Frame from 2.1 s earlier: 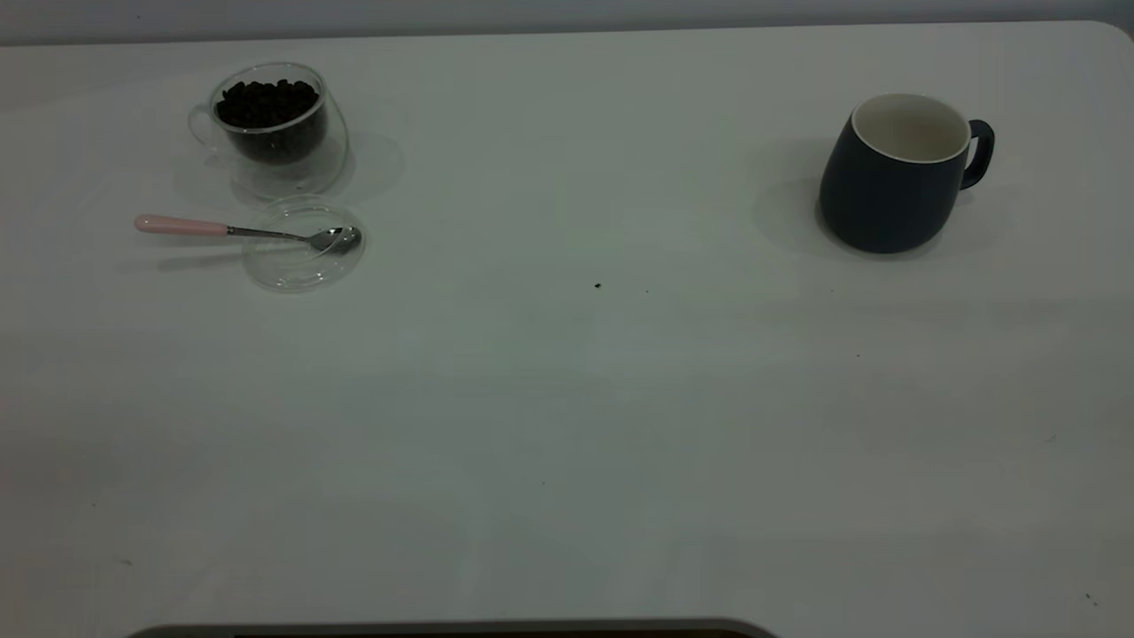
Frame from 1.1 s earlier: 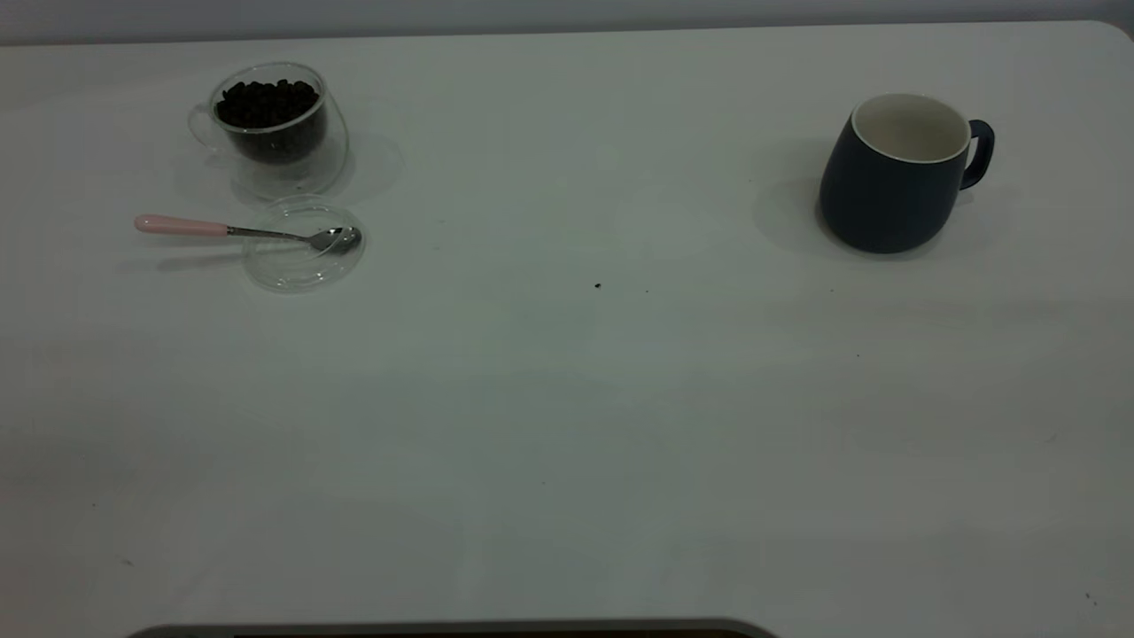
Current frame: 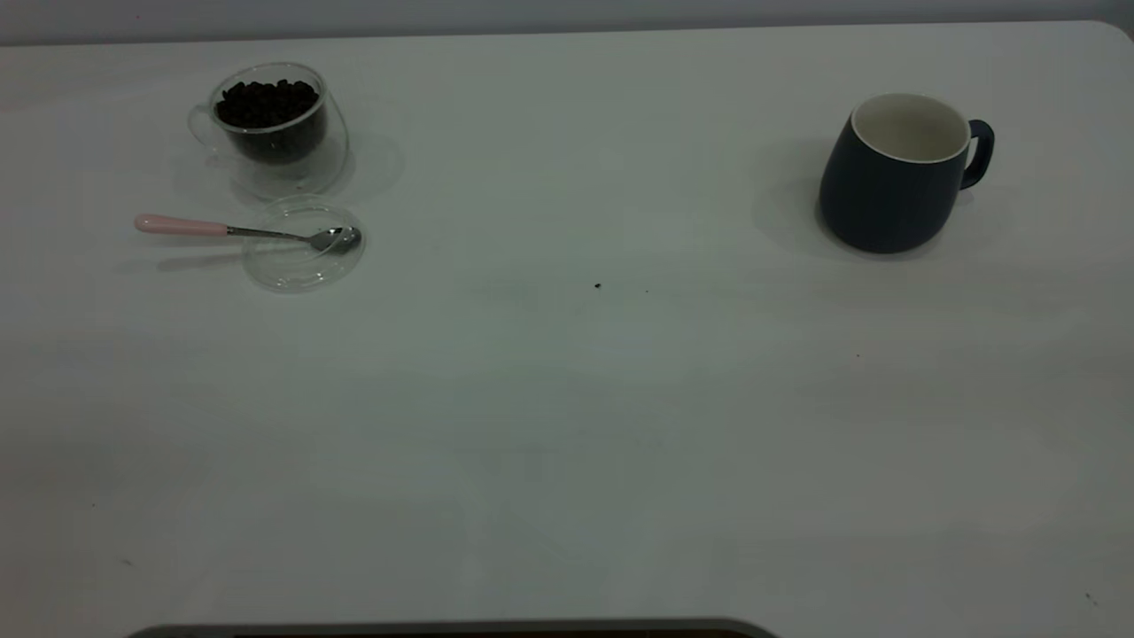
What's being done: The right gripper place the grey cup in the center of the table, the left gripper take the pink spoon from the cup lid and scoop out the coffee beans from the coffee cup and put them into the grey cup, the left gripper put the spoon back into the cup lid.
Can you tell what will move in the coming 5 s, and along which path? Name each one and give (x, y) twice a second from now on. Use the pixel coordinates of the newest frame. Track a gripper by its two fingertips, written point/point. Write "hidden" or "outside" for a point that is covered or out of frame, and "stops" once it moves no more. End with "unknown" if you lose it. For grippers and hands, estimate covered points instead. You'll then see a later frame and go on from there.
dark grey cup: (902, 172) (902, 172) (902, 172) (902, 172) (902, 172) (878, 171) (838, 174) (712, 197) (595, 200) stops
robot's right gripper: outside outside outside (1075, 183)/(1104, 123) (1033, 178)/(1052, 119) (992, 194)/(1003, 135) (908, 203)/(913, 141) (769, 227)/(776, 163) (636, 205)/(663, 143) outside outside

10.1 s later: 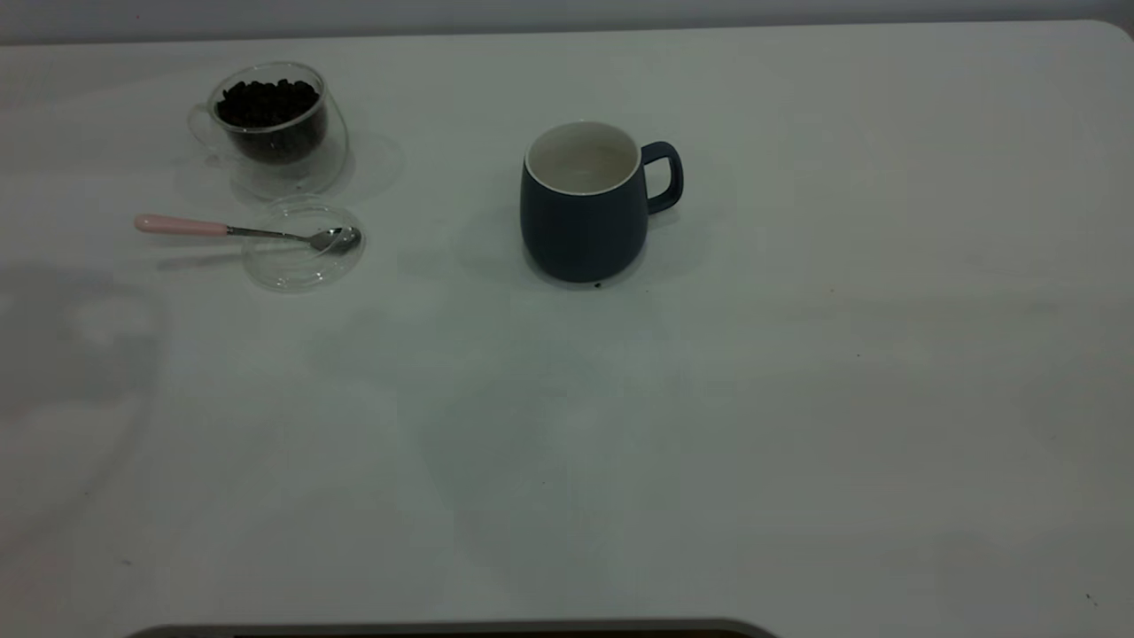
pink-handled spoon: (248, 232) (248, 232) (248, 232) (248, 232) (248, 232) (249, 231) (251, 229) (247, 223) (212, 201) (176, 131) (142, 53)
robot's left gripper: outside outside outside/(34, 151) (75, 231)/(102, 187) (139, 241)/(159, 195) (191, 238)/(211, 196) (197, 229)/(207, 207) (201, 219)/(204, 210) (157, 192)/(160, 184) (89, 68)/(92, 60) (68, 24)/(73, 19)

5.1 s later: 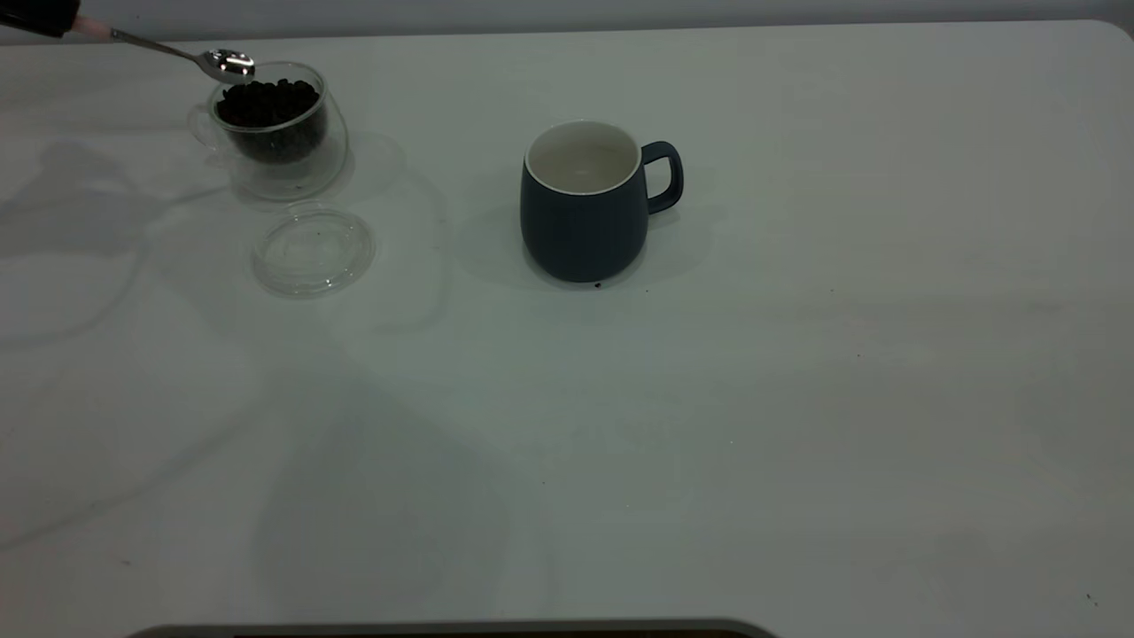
pink-handled spoon: (136, 41) (159, 61) (182, 82) (184, 87) (184, 96) (184, 102) (181, 99) (163, 85) (153, 67) (157, 46) (196, 37)
robot's left gripper: (71, 21)/(76, 16) (100, 34)/(106, 33) (132, 63)/(139, 61) (135, 74)/(142, 68) (106, 68)/(112, 60) (134, 100)/(139, 90) (132, 95)/(137, 85) (107, 87)/(111, 76) (96, 69)/(98, 57) (98, 46)/(98, 33) (143, 41)/(144, 28)

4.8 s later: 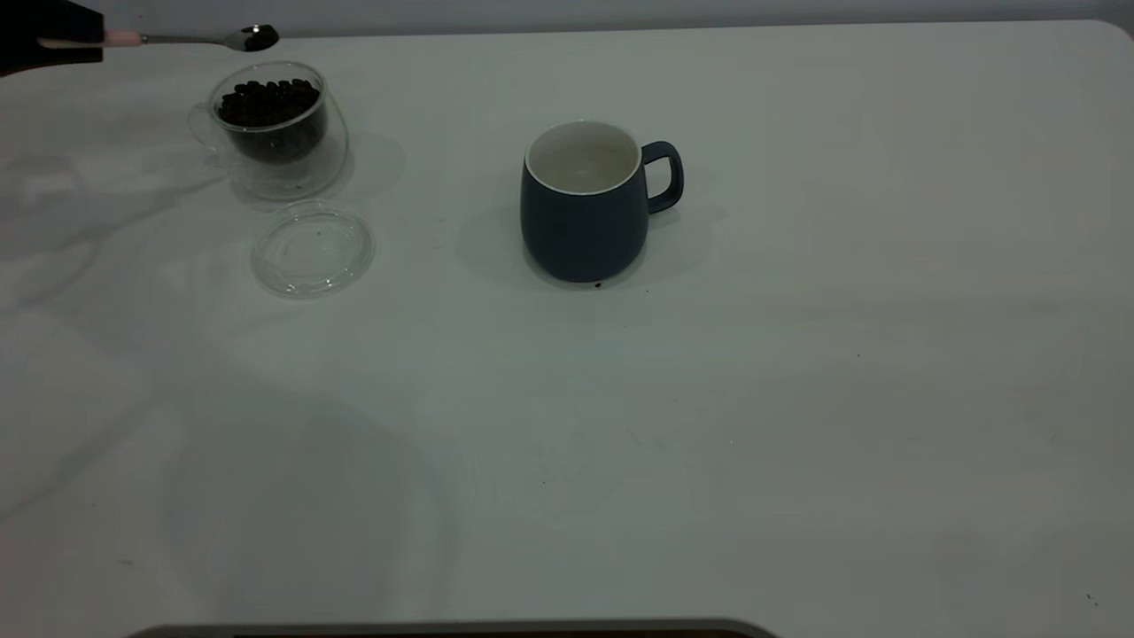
pink-handled spoon: (159, 39) (257, 35) (370, 36) (433, 51) (454, 69) (476, 87) (475, 87) (442, 83) (329, 107) (216, 131) (155, 170)
robot's left gripper: (104, 45)/(105, 32) (199, 36)/(200, 24) (320, 34)/(323, 22) (399, 45)/(402, 33) (416, 75)/(420, 64) (418, 81)/(421, 74) (440, 80)/(440, 81) (375, 74)/(377, 69) (280, 41)/(282, 33) (116, 112)/(117, 103) (95, 186)/(96, 176)

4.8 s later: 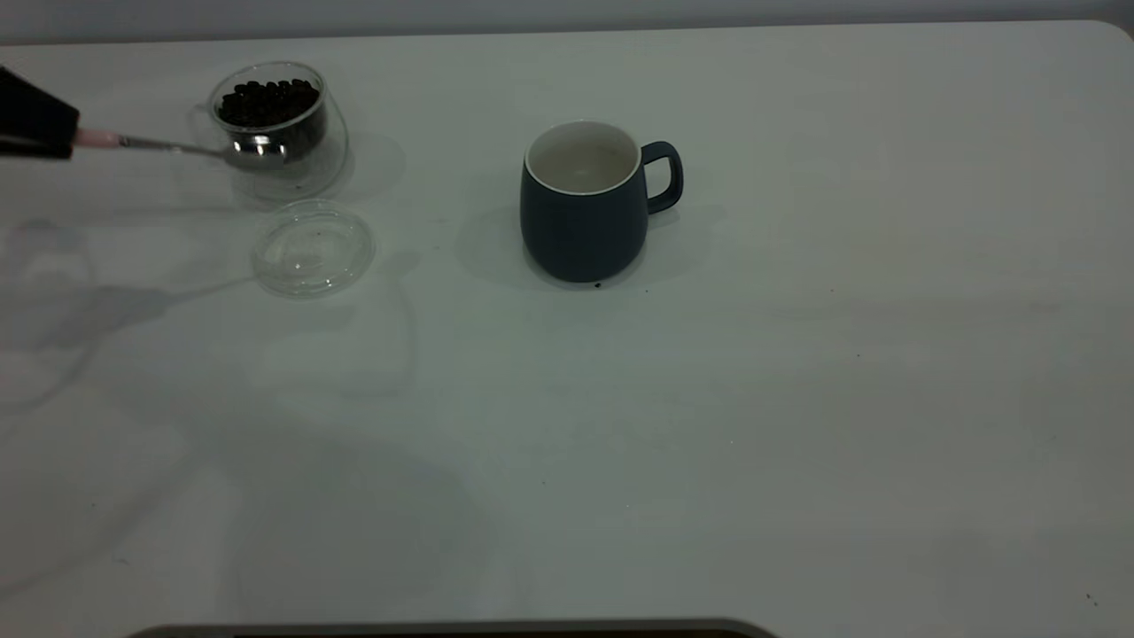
pink-handled spoon: (149, 145) (165, 206) (168, 218) (212, 232) (243, 241) (260, 246) stops
robot's left gripper: (76, 144)/(77, 134) (107, 214)/(109, 204) (105, 218)/(109, 209) (156, 234)/(159, 225) (187, 239)/(191, 229) (210, 254)/(214, 243) (194, 280)/(218, 237) (98, 150)/(131, 112) outside outside outside

